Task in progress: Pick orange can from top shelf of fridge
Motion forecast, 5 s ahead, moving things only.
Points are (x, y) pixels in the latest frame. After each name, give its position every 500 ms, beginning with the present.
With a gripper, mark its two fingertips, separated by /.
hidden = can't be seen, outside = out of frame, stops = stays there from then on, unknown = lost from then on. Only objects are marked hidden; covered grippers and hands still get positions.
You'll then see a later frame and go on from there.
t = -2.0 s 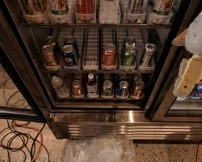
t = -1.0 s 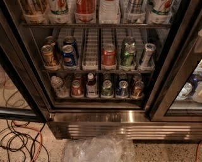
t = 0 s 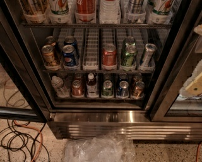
gripper: (181, 94)/(194, 30) (126, 99)/(138, 42) (106, 97)/(119, 41) (101, 94)/(115, 39) (92, 86)/(109, 34) (83, 78)/(103, 29) (65, 71)/(85, 27) (47, 64)/(66, 22) (44, 63)/(61, 20) (38, 58)/(52, 11) (36, 60)/(48, 9)

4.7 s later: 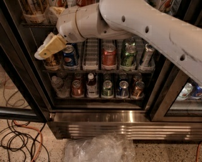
gripper: (36, 56)/(50, 9) (35, 61)/(47, 9) (35, 66)/(44, 9) (33, 68)/(42, 9) (35, 66)/(54, 15) (37, 65)/(65, 21) (30, 62)/(61, 19) (22, 61)/(53, 17) (9, 56)/(45, 14) (0, 46)/(34, 12) (0, 41)/(29, 13)

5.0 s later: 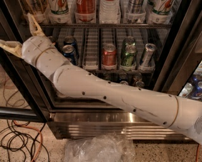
white and green soda can: (59, 7) (59, 7) (59, 7) (59, 7) (59, 7) (59, 7) (59, 7) (60, 7) (62, 6) (64, 5) (65, 4)
gripper: (0, 41)/(29, 13) (0, 35)/(34, 3) (0, 30)/(41, 0) (0, 28)/(46, 0) (0, 27)/(44, 0) (0, 25)/(42, 0) (0, 18)/(40, 0) (0, 10)/(39, 0) (5, 9)/(44, 0) (11, 11)/(50, 0) (15, 16)/(56, 0)

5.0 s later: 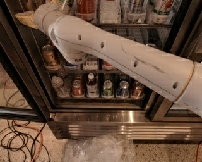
orange can: (35, 8) (33, 8) (33, 8) (32, 8) (32, 8) (33, 8) (31, 5) (29, 2) (29, 1) (29, 1) (35, 2)
gripper: (15, 16)/(56, 0) (14, 15)/(51, 0) (14, 13)/(48, 0) (14, 10)/(46, 0) (15, 8)/(45, 0) (16, 7)/(46, 0) (15, 4)/(44, 0) (14, 0)/(42, 0) (13, 0)/(42, 0) (12, 0)/(42, 0) (20, 1)/(48, 0)

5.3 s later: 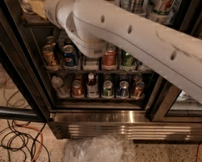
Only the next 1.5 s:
orange can: (41, 4) (44, 9) (47, 17) (50, 24)
gripper: (28, 2)/(55, 0) (29, 9)/(57, 2) (32, 17)/(60, 10) (35, 26)/(64, 19)

